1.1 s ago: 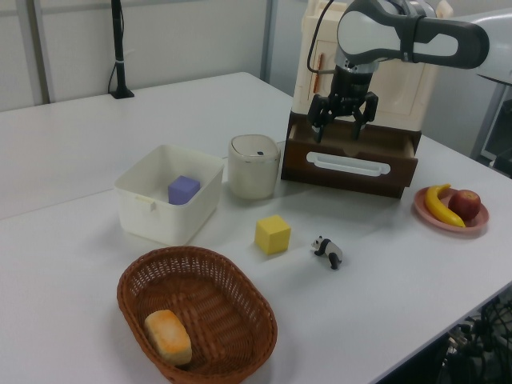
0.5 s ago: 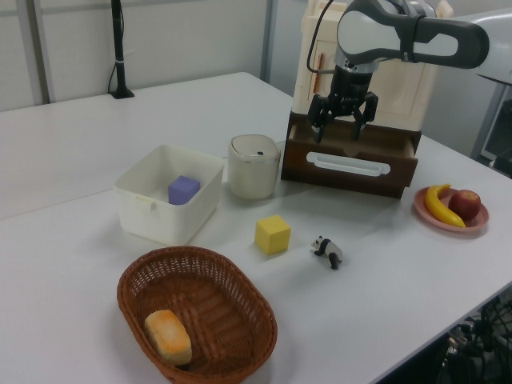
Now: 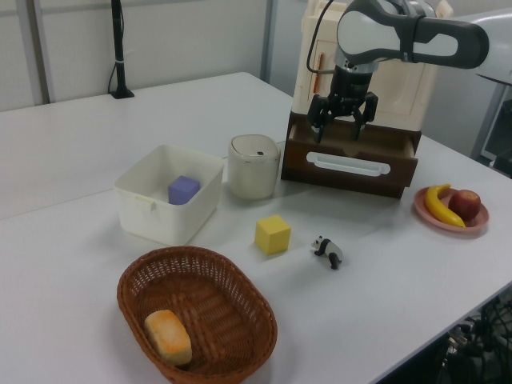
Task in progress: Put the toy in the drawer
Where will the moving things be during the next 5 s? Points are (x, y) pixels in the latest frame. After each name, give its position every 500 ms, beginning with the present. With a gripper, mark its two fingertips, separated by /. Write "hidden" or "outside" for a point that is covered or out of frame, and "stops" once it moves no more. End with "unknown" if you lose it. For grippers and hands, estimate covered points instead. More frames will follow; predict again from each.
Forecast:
toy panda: (328, 251) (328, 251) (328, 251) (328, 251) (328, 251) (328, 251) (328, 251) (326, 250) (327, 247) (328, 245) (329, 225)
gripper: (352, 138)/(318, 141) (351, 140)/(318, 144) (353, 148)/(322, 155) (343, 175)/(316, 186) (324, 203)/(297, 215) (327, 225)/(304, 240) (331, 240)/(311, 257) (328, 246)/(308, 263) (330, 234)/(312, 250) (335, 240)/(319, 256) (334, 228)/(325, 236)

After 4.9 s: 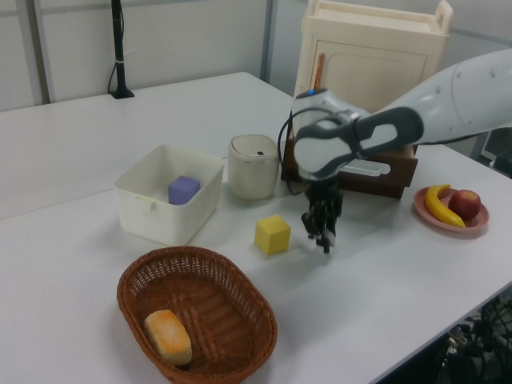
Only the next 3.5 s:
toy panda: (326, 236) (348, 167) (375, 127) (363, 141) (357, 147) (353, 151) stops
gripper: (332, 236)/(323, 244) (348, 167)/(338, 173) (382, 127)/(371, 131) (369, 147)/(358, 151) (366, 152)/(354, 157) (372, 134)/(348, 143) (360, 127)/(332, 134) (346, 131)/(316, 136)

